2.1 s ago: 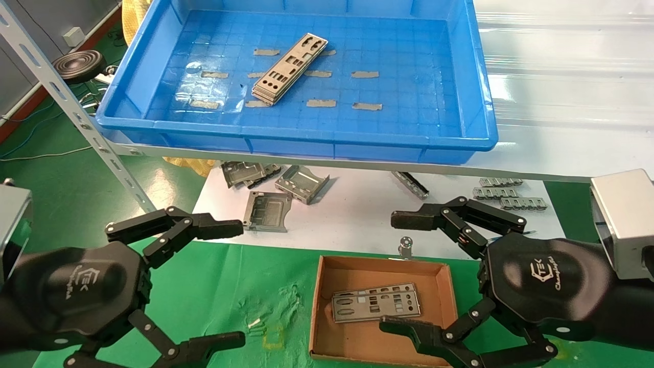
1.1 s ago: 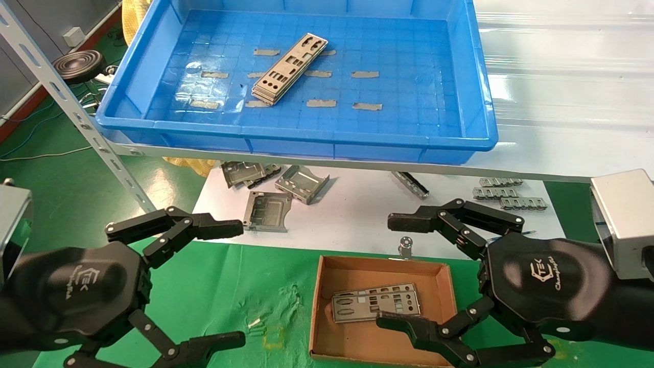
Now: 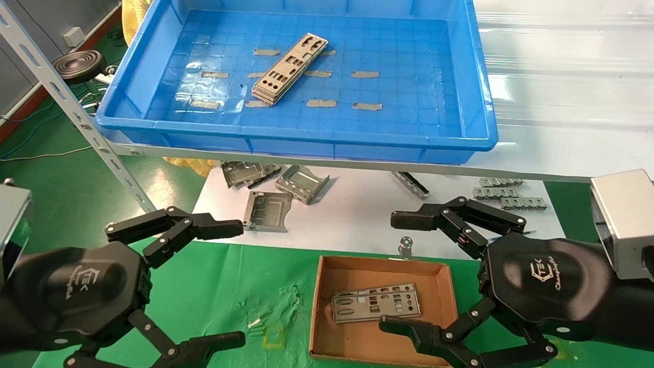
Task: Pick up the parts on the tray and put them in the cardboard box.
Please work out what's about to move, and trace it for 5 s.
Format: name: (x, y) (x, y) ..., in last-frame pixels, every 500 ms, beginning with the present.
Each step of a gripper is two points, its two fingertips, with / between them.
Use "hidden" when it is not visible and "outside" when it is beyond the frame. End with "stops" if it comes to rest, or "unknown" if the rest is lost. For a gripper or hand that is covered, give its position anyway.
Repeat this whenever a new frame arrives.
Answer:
robot's right gripper: (384, 324)/(388, 224) (387, 328)/(390, 222) (387, 328)/(390, 222) (387, 328)/(390, 222) (382, 321)/(387, 226) (373, 300)/(376, 240) (368, 277)/(370, 258) (368, 270)/(368, 265) stops

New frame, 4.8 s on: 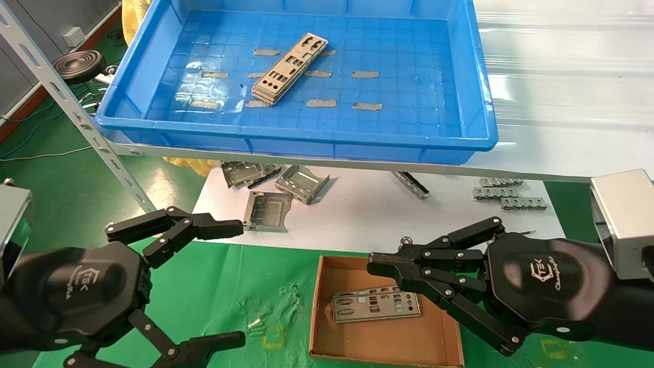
metal I/O shield plate: (290, 67) (290, 67) (290, 67) (290, 67) (290, 67) (290, 67) (290, 67) (291, 63) (294, 39) (296, 15) (326, 38)
robot's left gripper: (236, 329)/(236, 240) (240, 318)/(239, 231) (282, 147)/(262, 89) (321, 55)/(292, 17) (331, 52)/(301, 20) (320, 62)/(290, 34) (317, 66)/(288, 41) (315, 65)/(292, 45) (310, 58)/(298, 47) (311, 19)/(300, 9) (341, 24)/(332, 8)
robot's right gripper: (368, 270)/(368, 265) (368, 270)/(368, 265) (368, 276)/(369, 259) (372, 298)/(376, 241) (381, 319)/(386, 227) (387, 327)/(390, 222) stops

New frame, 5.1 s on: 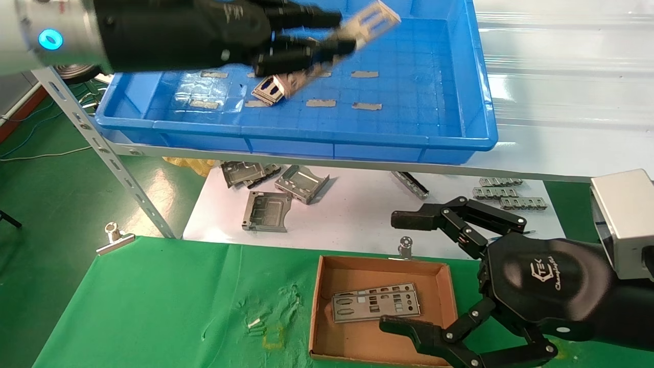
metal I/O shield plate: (335, 49) (366, 208) (380, 287) (378, 293) (371, 296) stops
robot's left gripper: (348, 44)/(340, 26) (364, 204)/(364, 181) (385, 288)/(388, 269) (388, 303)/(391, 286) (390, 310)/(393, 285) (397, 323)/(396, 274) (388, 323)/(383, 262) (361, 306)/(354, 244) (322, 294)/(314, 229) (279, 298)/(273, 226) (240, 325)/(239, 238)

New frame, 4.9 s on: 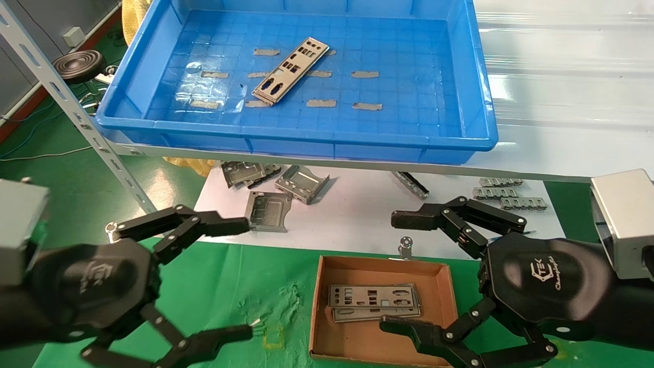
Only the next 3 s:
robot's left gripper: (246, 319)/(244, 235) (232, 334)/(233, 242) (235, 330)/(235, 240) stops

